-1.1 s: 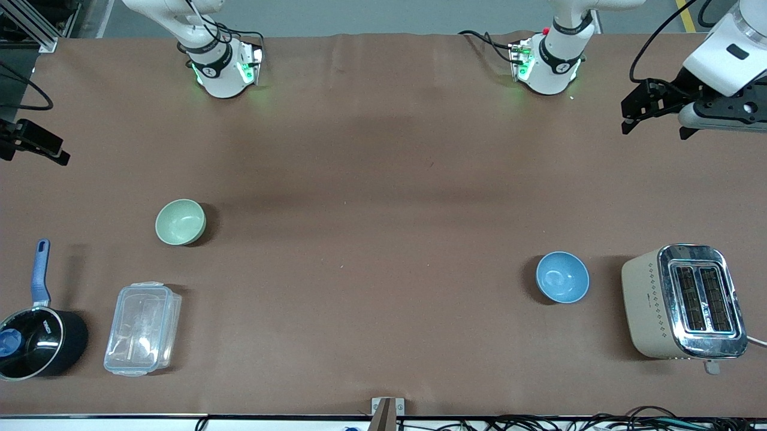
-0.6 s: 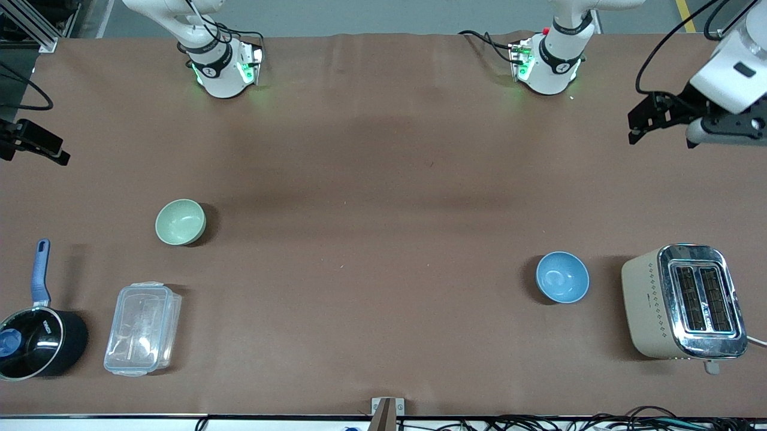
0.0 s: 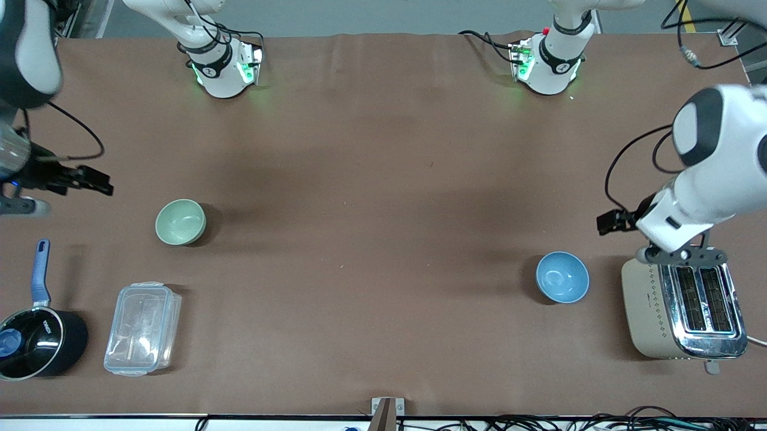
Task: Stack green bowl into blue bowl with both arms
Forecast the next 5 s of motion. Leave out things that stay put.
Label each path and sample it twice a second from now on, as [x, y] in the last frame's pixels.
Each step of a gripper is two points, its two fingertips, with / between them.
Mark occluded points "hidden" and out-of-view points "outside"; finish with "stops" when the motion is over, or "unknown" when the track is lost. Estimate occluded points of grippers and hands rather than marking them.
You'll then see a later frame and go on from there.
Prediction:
green bowl: [180, 223] [180, 223] [180, 223] [172, 218] [165, 213] [205, 211] [258, 211] [298, 209] [344, 212] [365, 215] [366, 218]
blue bowl: [562, 278] [562, 278] [562, 278] [528, 271] [494, 265] [431, 246] [364, 224] stops
robot's left gripper: [602, 232]/[646, 234] [578, 268]/[614, 269] [582, 277]/[603, 278] [586, 283]/[588, 283] [534, 275]/[536, 275] [433, 231]/[435, 231] [384, 221]/[386, 221] [395, 249]/[420, 242] [527, 251]/[568, 237] [620, 198]/[673, 193] [646, 148]/[701, 148]
robot's right gripper: [66, 190]/[109, 191] [133, 214]/[166, 214] [147, 218]/[175, 220] [159, 221]/[164, 221] [145, 212]/[146, 212] [162, 211]/[164, 212] [235, 202]/[237, 203] [269, 201]/[271, 201] [321, 204]/[323, 205] [343, 207]/[345, 208] [345, 210]/[346, 211]

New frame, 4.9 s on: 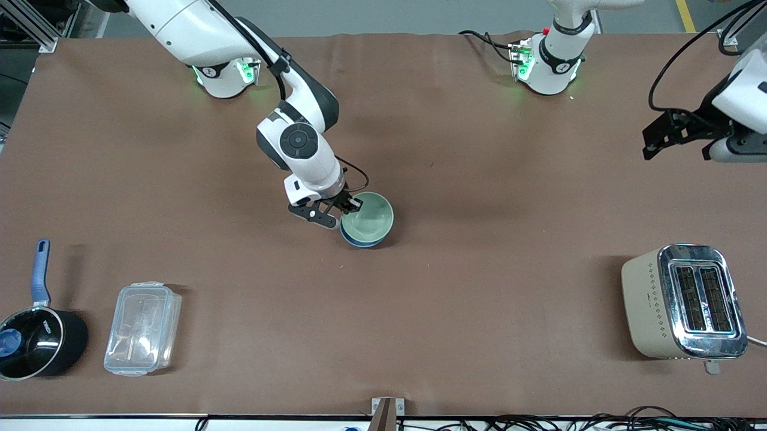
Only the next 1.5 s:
robot's left gripper: [646, 157]/[701, 157] [634, 139]/[687, 140] [622, 138]/[674, 139] [623, 139]/[675, 141]
robot's right gripper: [345, 210]/[346, 211] [344, 211]/[345, 212] [339, 212]/[347, 215] [297, 202]/[328, 214]

